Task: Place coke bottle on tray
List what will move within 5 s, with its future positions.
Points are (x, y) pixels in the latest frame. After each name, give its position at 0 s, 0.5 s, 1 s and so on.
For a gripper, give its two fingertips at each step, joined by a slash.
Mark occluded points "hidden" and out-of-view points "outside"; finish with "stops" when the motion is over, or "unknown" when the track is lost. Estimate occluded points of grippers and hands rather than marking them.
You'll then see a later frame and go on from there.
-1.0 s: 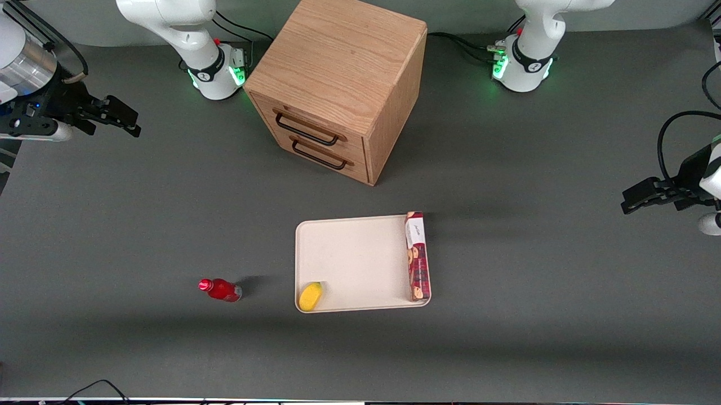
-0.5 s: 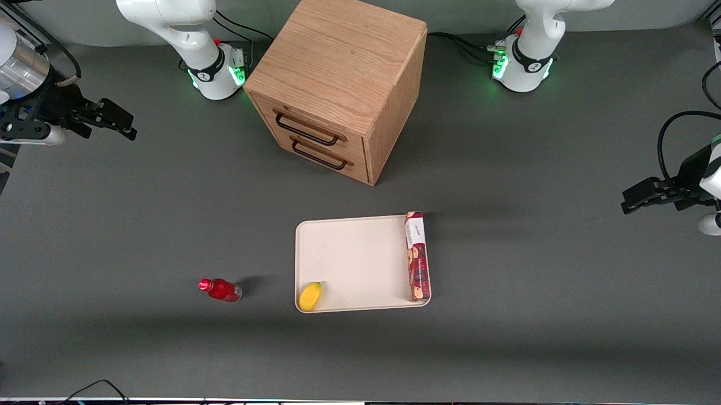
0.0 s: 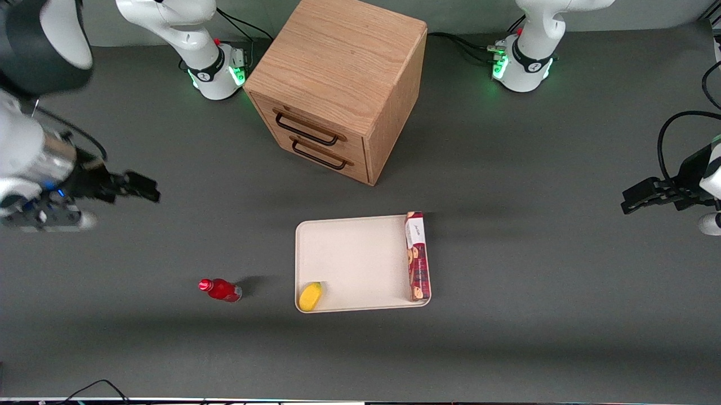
red coke bottle: (221, 290) (221, 290) (221, 290) (222, 290) (223, 290) (224, 289) (204, 248) (232, 205) (294, 214) (299, 224) (304, 234)
gripper: (116, 198)/(157, 197) (161, 272)/(198, 270) (180, 293)/(214, 292) (189, 295)/(222, 295) (202, 292)/(225, 292) (205, 290)/(216, 290) (176, 250)/(189, 249) (213, 196)/(227, 197) (287, 217)/(298, 220) (293, 234)/(303, 237) (294, 241)/(304, 244)

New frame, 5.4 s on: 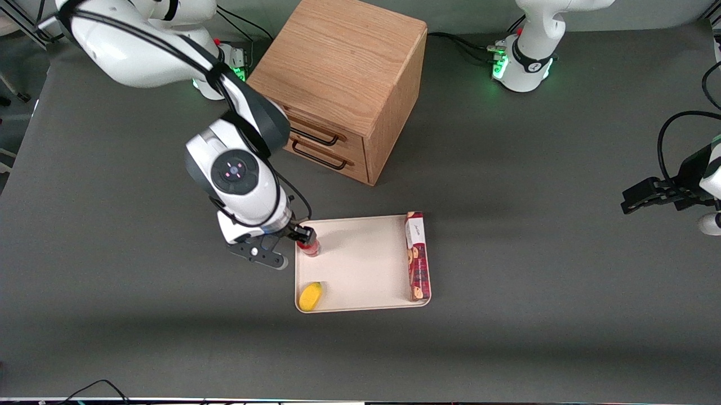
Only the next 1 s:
gripper: (277, 233)/(305, 242) (177, 160)/(224, 165) (71, 161)/(115, 161)

